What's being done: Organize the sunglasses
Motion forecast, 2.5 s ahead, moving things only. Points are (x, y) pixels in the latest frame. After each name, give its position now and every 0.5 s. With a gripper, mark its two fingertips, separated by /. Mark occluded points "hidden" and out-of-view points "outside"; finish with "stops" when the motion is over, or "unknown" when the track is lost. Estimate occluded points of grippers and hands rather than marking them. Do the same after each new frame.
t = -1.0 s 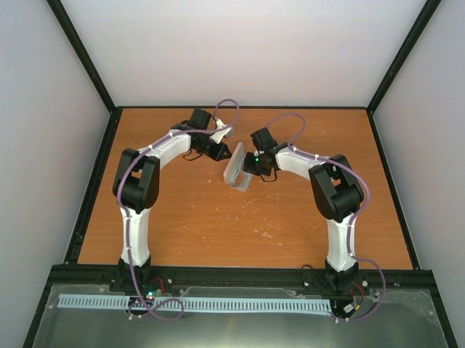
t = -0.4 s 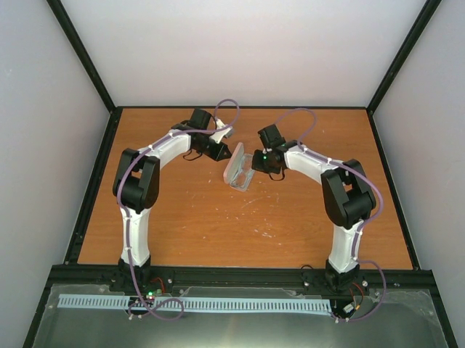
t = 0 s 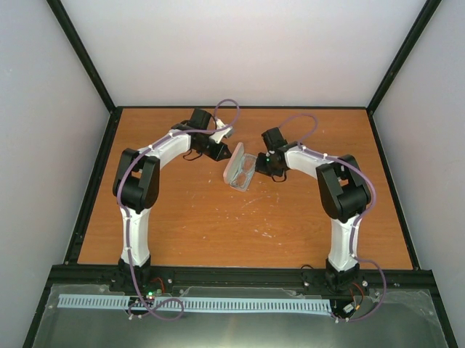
left gripper: (231, 154)/(230, 157) (234, 153)/(232, 156) (246, 162)/(244, 165) (248, 162)/(246, 165) (232, 136)/(230, 140) (202, 141)/(199, 145)
right gripper: (256, 167)/(255, 171) (253, 167)/(252, 170) (251, 166)/(250, 170) (251, 167)/(251, 170) (266, 146)/(265, 152) (285, 145)/(283, 151)

